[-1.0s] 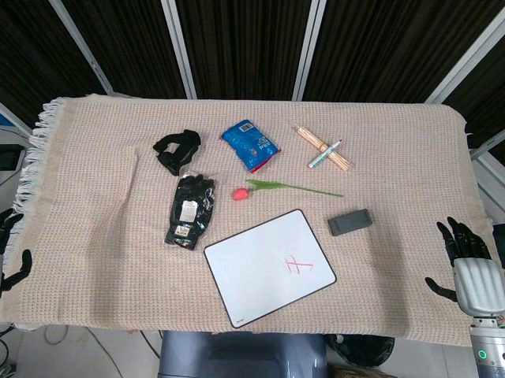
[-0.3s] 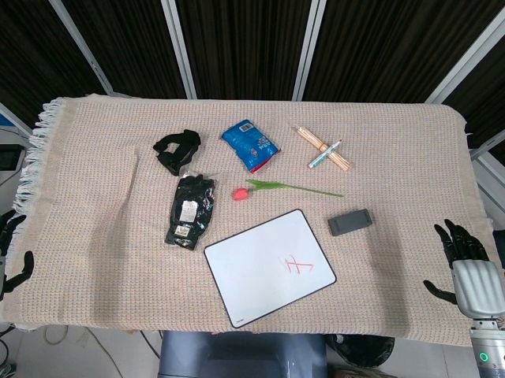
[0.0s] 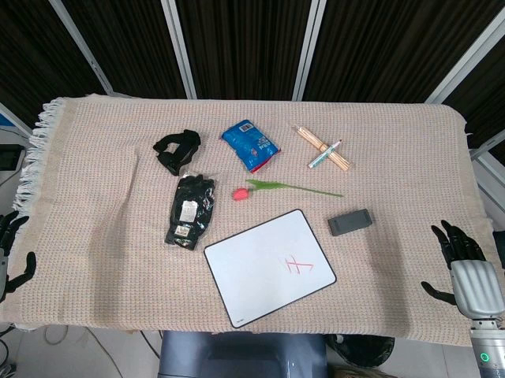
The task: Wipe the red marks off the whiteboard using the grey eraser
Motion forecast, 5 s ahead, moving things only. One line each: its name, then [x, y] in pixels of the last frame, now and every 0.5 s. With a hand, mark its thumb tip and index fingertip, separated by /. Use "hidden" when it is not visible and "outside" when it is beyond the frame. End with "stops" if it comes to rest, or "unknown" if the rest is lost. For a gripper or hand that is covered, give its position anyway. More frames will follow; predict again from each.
grey eraser: [350, 222] [350, 222] [350, 222] [350, 222] [350, 222] [350, 222] [347, 221] [331, 227] [301, 244] [279, 253] [287, 264]
left robot hand: [32, 254]/[28, 218] [32, 254]/[28, 218] [32, 254]/[30, 219] [32, 255]/[29, 219] [31, 255]/[28, 219] [29, 254]/[25, 219] [27, 254]/[23, 219] [24, 254]/[20, 219] stops
right robot hand: [422, 283]/[432, 226] [406, 276]/[403, 219] [383, 247]/[368, 198] [373, 243]/[357, 203] [363, 233]/[350, 202] [356, 231]/[346, 207] [351, 229]/[343, 210] [336, 235]/[328, 216] [307, 250]/[297, 233] [286, 259]/[274, 242] [295, 270]/[281, 252]

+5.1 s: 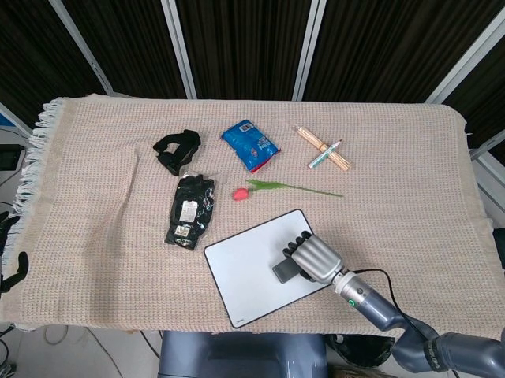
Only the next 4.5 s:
grey eraser: [292, 267] [304, 271] [296, 256] [308, 267] [323, 260] [354, 232] [371, 226] [371, 230] stops
right robot hand: [300, 272]/[286, 255] [312, 276]/[297, 259] [303, 262]/[290, 245] [316, 273]/[303, 256] [330, 267]/[318, 249] [358, 241]/[350, 221] [373, 238]/[364, 205] [387, 251]/[378, 207] [408, 265]/[407, 215] [429, 278]/[436, 223]

